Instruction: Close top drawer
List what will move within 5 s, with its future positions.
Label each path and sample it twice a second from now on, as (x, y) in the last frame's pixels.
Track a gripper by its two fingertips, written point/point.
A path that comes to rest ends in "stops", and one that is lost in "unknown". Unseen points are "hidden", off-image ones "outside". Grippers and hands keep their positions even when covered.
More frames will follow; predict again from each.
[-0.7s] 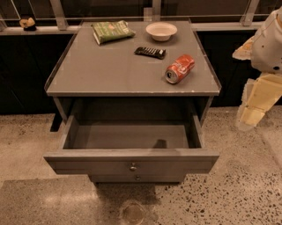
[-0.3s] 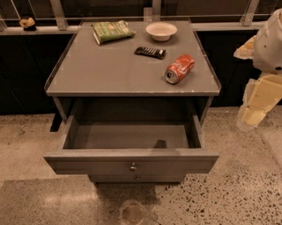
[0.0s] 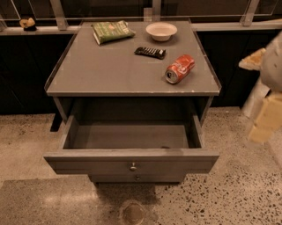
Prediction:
robot gripper: (239, 65)/(251, 145) (248, 104)/(255, 191) (239, 137)/(247, 216) (223, 163)/(233, 223) (215, 173)/(225, 223) (210, 180)/(220, 223) (200, 184)/(213, 223) (178, 188)/(192, 223) (137, 193)/(149, 223) (141, 193)/(156, 223) (170, 188)/(185, 223)

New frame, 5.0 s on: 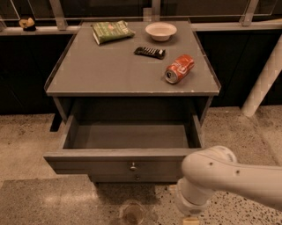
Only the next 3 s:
grey drawer with metal knob: (132, 140) (132, 140) (132, 140) (133, 137) (133, 127) (134, 120) (134, 114)
robot gripper: (170, 188)/(185, 223) (187, 185)/(199, 223) (188, 178)/(197, 223) (180, 165)/(185, 217) (174, 147)/(172, 192) (165, 138)/(162, 181) (156, 129)/(152, 171)

